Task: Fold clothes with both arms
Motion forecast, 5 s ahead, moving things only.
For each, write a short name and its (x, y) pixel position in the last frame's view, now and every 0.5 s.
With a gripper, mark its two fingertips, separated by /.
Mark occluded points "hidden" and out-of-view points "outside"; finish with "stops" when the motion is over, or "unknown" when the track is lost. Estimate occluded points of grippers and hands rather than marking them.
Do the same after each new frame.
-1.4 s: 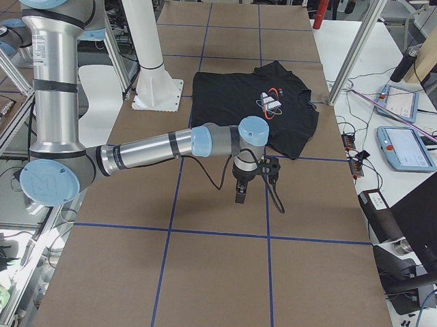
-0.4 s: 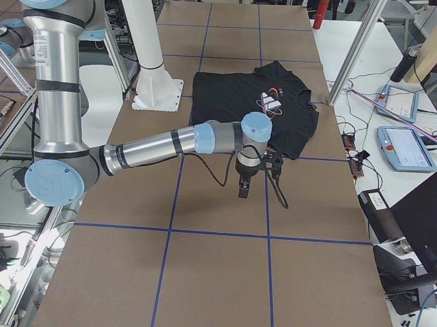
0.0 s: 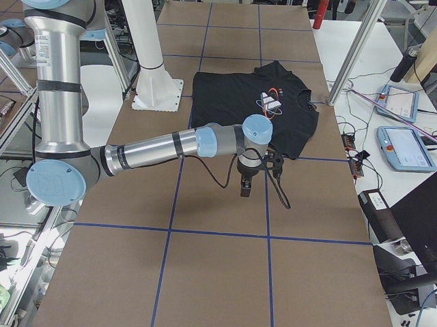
robot's right gripper: (244, 173)/(243, 194) (249, 158)/(252, 177) (278, 150)/(280, 168) (291, 150)/(290, 166) (292, 150)/(293, 164) (292, 153)/(293, 165) (293, 159)/(293, 160) (300, 150)/(300, 150) (291, 122)/(291, 122) (285, 110)/(285, 110) (282, 111)/(282, 111)

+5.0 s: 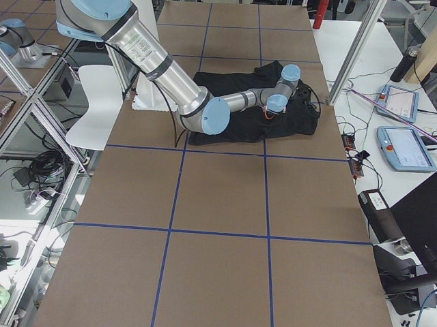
robot's left gripper: outside (260, 12)/(255, 16) (270, 39)/(265, 43) (272, 55)/(268, 58) (272, 59)/(269, 62) (274, 59)/(271, 62) (275, 59)/(272, 62) (276, 60)/(273, 62) (275, 61)/(275, 61) (277, 60)/(277, 60) (277, 75)/(277, 75)
robot's right gripper: (282, 111)/(282, 111) (281, 104)/(280, 114) (274, 112)/(273, 126) (270, 117)/(269, 132) stops

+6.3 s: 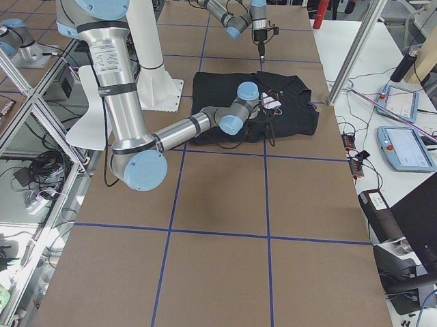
robot's left gripper: (260, 61)/(260, 62) (250, 52)/(250, 52) (246, 48)/(246, 47) (246, 47)/(245, 46) (246, 47)/(245, 45) (246, 48)/(245, 47) (246, 48)/(245, 47) (245, 48)/(245, 47) (245, 48)/(245, 47) (240, 49)/(241, 48) (215, 60)/(217, 62)
robot's right gripper: (250, 124)/(245, 139) (239, 128)/(233, 143) (216, 126)/(211, 140) (204, 129)/(197, 141) (198, 131)/(189, 142) (196, 132)/(187, 143) (194, 136)/(186, 146) (193, 137)/(186, 145) (190, 139)/(190, 139) (187, 135)/(187, 135) (181, 135)/(181, 135)

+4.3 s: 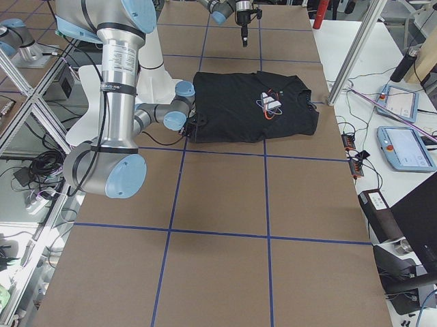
black printed T-shirt: (251, 107) (249, 108) (248, 108) (248, 109) (247, 109) (247, 109) (247, 108) (246, 107) (245, 106) (256, 106) (266, 106)
robot's left gripper: (245, 48)/(245, 46) (227, 55)/(229, 55) (204, 65)/(206, 68) (190, 71)/(192, 75) (192, 72)/(194, 76) (194, 73)/(195, 77) (194, 76)/(195, 78) (194, 72)/(194, 72) (200, 58)/(200, 58) (230, 53)/(230, 53) (254, 54)/(254, 54)
robot's right gripper: (189, 136)/(189, 137) (184, 134)/(183, 134) (180, 135)/(179, 135) (179, 134)/(179, 135) (179, 134)/(179, 134) (180, 134)/(179, 134) (180, 133)/(179, 134) (180, 132)/(179, 132) (186, 119)/(185, 119) (222, 109)/(221, 109) (265, 114)/(265, 114)

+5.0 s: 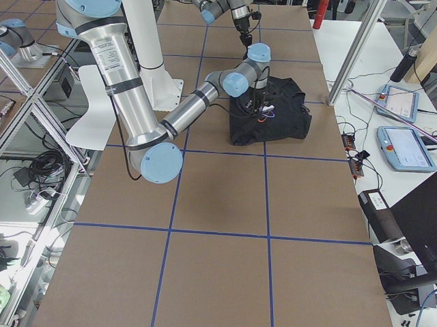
black printed T-shirt: (266, 106) (269, 106) (272, 106) (273, 106) (274, 107) (274, 107) (274, 107) (274, 107) (274, 107) (271, 108) (267, 110)
robot's left gripper: (252, 54)/(252, 54) (267, 61)/(267, 61) (273, 66)/(273, 66) (278, 68)/(278, 68) (281, 65)/(283, 66) stops
robot's right gripper: (262, 114)/(262, 114) (290, 118)/(290, 119) (293, 124)/(293, 124) (296, 130)/(295, 130) (299, 129)/(296, 132) (291, 119)/(280, 130) (259, 126)/(247, 137) (252, 129)/(242, 140) (250, 133)/(240, 143) (246, 136)/(244, 139) (243, 135)/(243, 135)

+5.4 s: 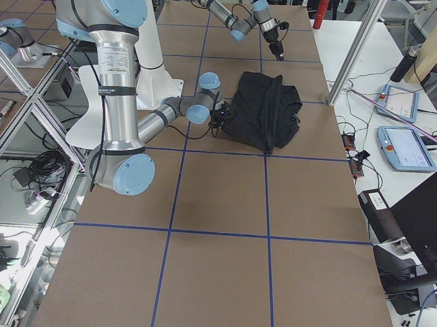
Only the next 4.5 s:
black printed T-shirt: (264, 112) (241, 115) (219, 119) (219, 119) (219, 119) (219, 119) (221, 117) (226, 114) (241, 109) (253, 104)
robot's left gripper: (279, 61)/(282, 61) (268, 57)/(271, 56) (247, 66)/(253, 68) (231, 75)/(235, 80) (231, 78)/(234, 82) (234, 78)/(236, 81) (237, 79)/(237, 79) (249, 72)/(249, 72) (284, 74)/(284, 74) (301, 79)/(301, 80)
robot's right gripper: (223, 129)/(223, 129) (176, 110)/(176, 111) (168, 96)/(161, 102) (184, 88)/(171, 98) (185, 88)/(172, 98) (185, 89)/(172, 99) (185, 91)/(172, 101) (185, 90)/(172, 100) (188, 90)/(175, 100) (192, 90)/(179, 100)

